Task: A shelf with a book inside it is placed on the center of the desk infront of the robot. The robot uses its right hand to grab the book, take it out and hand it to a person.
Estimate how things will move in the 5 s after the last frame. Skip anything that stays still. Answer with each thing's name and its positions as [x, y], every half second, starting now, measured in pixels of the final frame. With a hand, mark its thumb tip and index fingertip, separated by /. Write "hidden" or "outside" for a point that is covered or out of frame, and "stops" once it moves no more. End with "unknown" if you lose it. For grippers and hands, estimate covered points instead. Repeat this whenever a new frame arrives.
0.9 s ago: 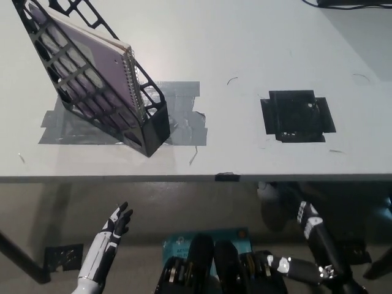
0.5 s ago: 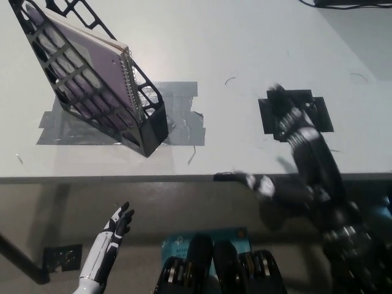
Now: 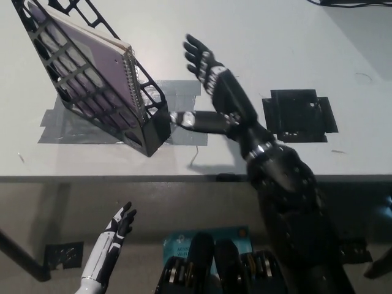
left robot hand: [135, 210]/[130, 202] [139, 211]/[134, 203] [141, 208]/[136, 201] [141, 207]/[137, 197] [138, 214]/[137, 194] [140, 213]/[138, 192] [143, 208]/[141, 187] [145, 207]/[142, 185] [148, 204]/[144, 183] [151, 202]/[145, 180] [153, 200]/[146, 178]
right robot hand: [156, 116]/[187, 35] [115, 98]/[140, 30] [105, 92]/[130, 24] [100, 83]/[124, 19] [96, 59]/[123, 0] [97, 62]/[125, 0] [89, 83]/[116, 11] [83, 93]/[108, 19] [86, 103]/[112, 36] [89, 107]/[114, 44] [90, 107]/[115, 45]

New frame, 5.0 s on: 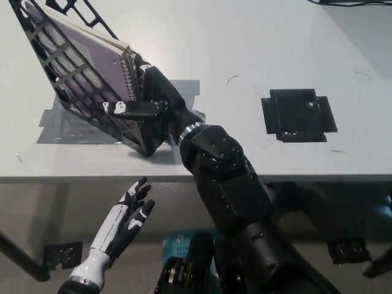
purple spiral notebook: [92, 72] [94, 72] [96, 70] [100, 45] [120, 18] [177, 0] [240, 13] [260, 29] [254, 9] hidden hidden
left robot hand: [153, 200]/[146, 178] [151, 198]/[146, 176] [154, 196]/[147, 173] [154, 196]/[148, 174] [155, 197]/[149, 175] [155, 199]/[149, 177] [152, 205]/[147, 183] [149, 209]/[144, 188] stops
right robot hand: [90, 107]/[115, 45] [101, 86]/[120, 50] [105, 82]/[126, 53] [112, 53]/[138, 28] [141, 21]/[170, 8] [214, 0]/[238, 0] [280, 11]/[295, 9] [292, 29]/[298, 25] [282, 27]/[284, 31] [302, 34]/[312, 33] [365, 105]/[360, 81]

